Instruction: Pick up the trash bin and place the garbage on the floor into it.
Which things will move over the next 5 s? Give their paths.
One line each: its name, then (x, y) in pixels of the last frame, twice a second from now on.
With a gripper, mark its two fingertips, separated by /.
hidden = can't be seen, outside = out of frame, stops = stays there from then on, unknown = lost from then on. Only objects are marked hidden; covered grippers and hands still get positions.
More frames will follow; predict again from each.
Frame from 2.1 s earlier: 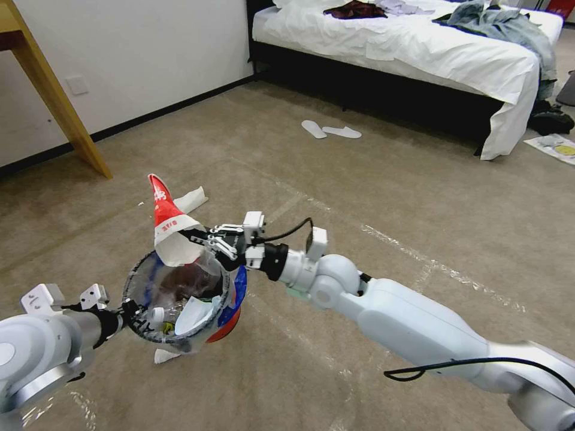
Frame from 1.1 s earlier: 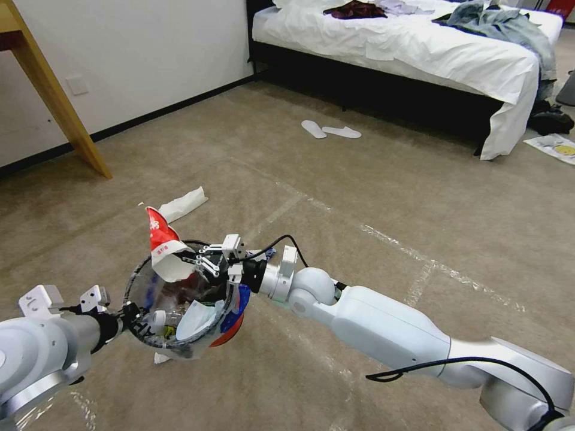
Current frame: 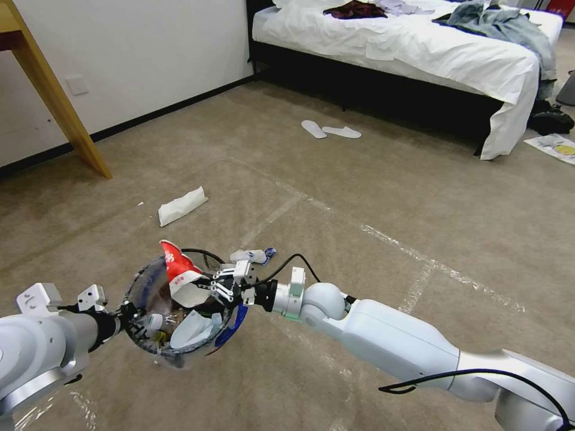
crushed red and white paper cup: (184, 277) (174, 290) (171, 310) (171, 307) (172, 277) (165, 286) (177, 294) (189, 301) (194, 301) (197, 299) (199, 306)
robot's left gripper: (145, 312)/(145, 312) (146, 312)/(146, 312) (146, 313)/(147, 313) (148, 315)/(148, 315) (149, 319)/(149, 319) (151, 321)/(151, 321) (149, 319)/(149, 319) (147, 317)/(148, 317) (149, 319)/(149, 318) stops
robot's right gripper: (188, 278)/(188, 278) (180, 283)/(178, 288) (181, 269)/(170, 299) (189, 251)/(171, 293) (189, 220)/(169, 261) (175, 218)/(161, 265) (184, 235)/(177, 282) (189, 240)/(187, 286) (186, 241)/(189, 286) (184, 239)/(192, 282) (180, 244)/(195, 286)

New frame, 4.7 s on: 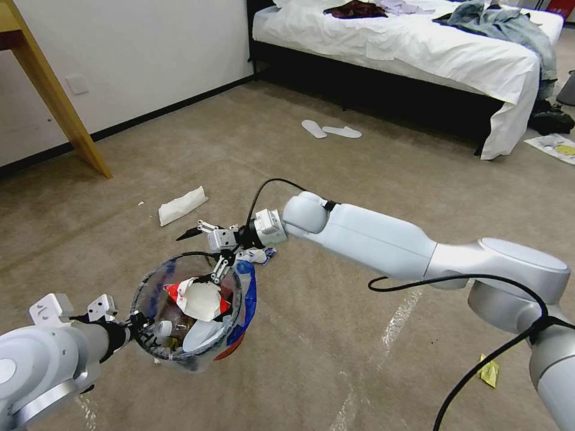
trash bin with plastic liner: (193, 312) (193, 312) (193, 313) (193, 313) (192, 313) (189, 313) (188, 315) (186, 314) (189, 315) (192, 318) (191, 323)
crushed red and white paper cup: (198, 299) (199, 311) (202, 313) (207, 306) (206, 306) (204, 306) (203, 307) (202, 306) (204, 307) (208, 310) (207, 315)
robot's right gripper: (181, 238)/(192, 281) (179, 252)/(197, 293) (181, 266)/(205, 307) (175, 249)/(198, 289) (161, 168)/(165, 219) (310, 97)/(279, 124) (377, 133)/(341, 145) (444, 201)/(405, 206) (529, 237)/(480, 239) outside/(525, 283) outside/(542, 340)

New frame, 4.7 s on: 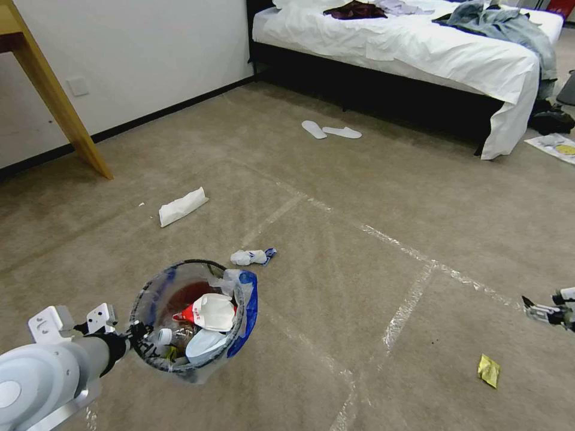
trash bin with plastic liner: (193, 321) (190, 325) (187, 329) stops
crushed red and white paper cup: (208, 312) (206, 317) (203, 321) (200, 322) stops
robot's left gripper: (151, 329)/(152, 329) (150, 332)/(150, 332) (145, 338)/(145, 338) (143, 341)/(143, 341) stops
robot's right gripper: (574, 290)/(525, 297) outside/(530, 358) (532, 370)/(490, 349) (531, 369)/(489, 348) (527, 379)/(487, 356) (507, 373)/(470, 351) (504, 370)/(468, 349) (505, 370)/(469, 349) (506, 372)/(469, 351) (502, 364)/(466, 344) (513, 367)/(476, 346)

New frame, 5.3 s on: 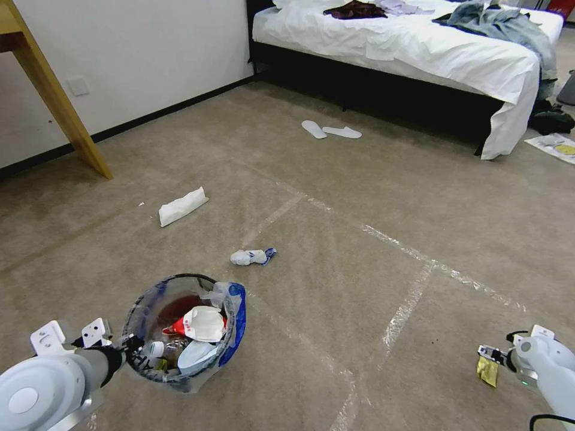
trash bin with plastic liner: (184, 332) (184, 334) (183, 334) (182, 333) (181, 330) (178, 328) (177, 324) (175, 321) (173, 318) stops
crushed red and white paper cup: (199, 323) (199, 325) (197, 325) (196, 324) (195, 322) (193, 319) (191, 315) (190, 312) (189, 309) stops
yellow wrapper: (488, 371) (487, 372) (484, 372) (478, 367) (461, 333) (420, 262) (365, 224) (310, 187) (250, 160) (175, 186) (142, 245)
robot's left gripper: (142, 343)/(143, 343) (142, 344)/(143, 343) (141, 342)/(142, 342) (140, 343)/(140, 343) (138, 340)/(139, 340) (138, 339)/(138, 339) (137, 334)/(137, 334) (136, 331)/(136, 331) (133, 332)/(133, 332) stops
robot's right gripper: (521, 375)/(482, 353) (515, 381)/(477, 359) (504, 375)/(479, 359) (489, 366)/(481, 361) (456, 322)/(456, 322) (425, 249)/(425, 249) (375, 187)/(375, 187) (321, 170)/(321, 171) (248, 153)/(248, 153) (161, 186)/(161, 186) (134, 245)/(134, 245)

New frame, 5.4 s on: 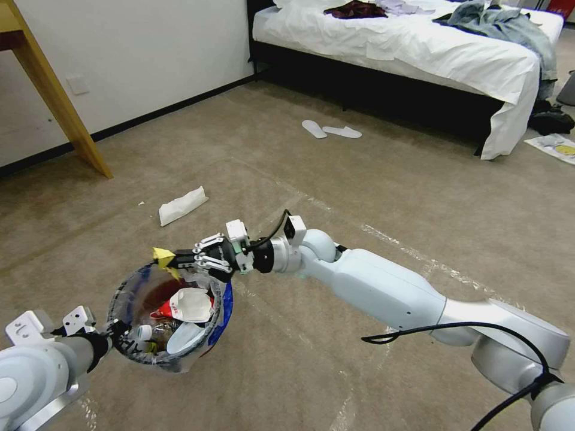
trash bin with plastic liner: (170, 314) (172, 315) (173, 315) (175, 316) (175, 314) (174, 314) (168, 314) (145, 318) (114, 326) (100, 334) (103, 336)
crushed red and white paper cup: (186, 305) (188, 306) (190, 307) (191, 309) (190, 306) (190, 305) (184, 306) (162, 309) (134, 316) (122, 323) (126, 324)
yellow wrapper: (165, 261) (170, 276) (175, 290) (162, 297) (150, 299) (152, 307) (147, 309) (123, 311) (90, 320) (76, 328) (80, 330)
robot's left gripper: (130, 328)/(130, 328) (132, 327)/(132, 327) (134, 329)/(134, 328) (135, 330)/(136, 330) (135, 329)/(135, 329) (134, 328)/(134, 328) (132, 329)/(132, 329) (110, 329)/(111, 329) (71, 340)/(71, 339) (45, 353)/(45, 353) (40, 361)/(41, 360)
robot's right gripper: (159, 259)/(159, 260) (178, 275)/(178, 276) (173, 290)/(173, 291) (161, 297)/(161, 297) (159, 283)/(159, 307) (167, 265)/(169, 312) (174, 222)/(171, 267) (267, 116)/(237, 134) (330, 148)/(297, 151) (382, 194)/(346, 198) (424, 223)/(383, 227)

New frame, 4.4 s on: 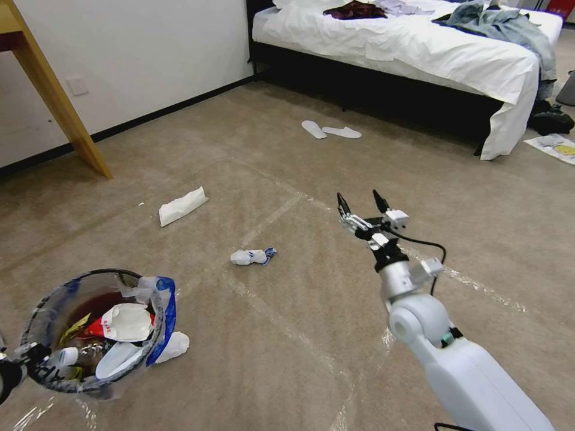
trash bin with plastic liner: (99, 333) (102, 336) (106, 338) (107, 340) (107, 339) (107, 336) (107, 334) (104, 336) (119, 324) stops
crushed red and white paper cup: (121, 322) (125, 324) (129, 325) (131, 327) (131, 326) (131, 324) (131, 322) (128, 324) (143, 313) stops
yellow wrapper: (75, 328) (79, 330) (83, 331) (84, 333) (84, 332) (85, 330) (86, 327) (84, 329) (98, 318) stops
robot's left gripper: (51, 349)/(51, 349) (35, 362)/(36, 362) (55, 357)/(56, 357) (59, 358)/(60, 358) (58, 357)/(58, 357) (57, 354)/(57, 354) (58, 353)/(59, 353) (55, 354)/(55, 354) (67, 345)/(67, 345) (80, 340)/(80, 340) (74, 341)/(75, 341)
robot's right gripper: (369, 188)/(334, 190) (421, 220)/(380, 224) (423, 231)/(381, 234) (421, 231)/(379, 235) (417, 231)/(376, 236) (415, 230)/(373, 236) (411, 231)/(370, 237) (384, 224)/(348, 244) (348, 260)/(339, 300) (326, 289)/(338, 329) (299, 298)/(317, 334)

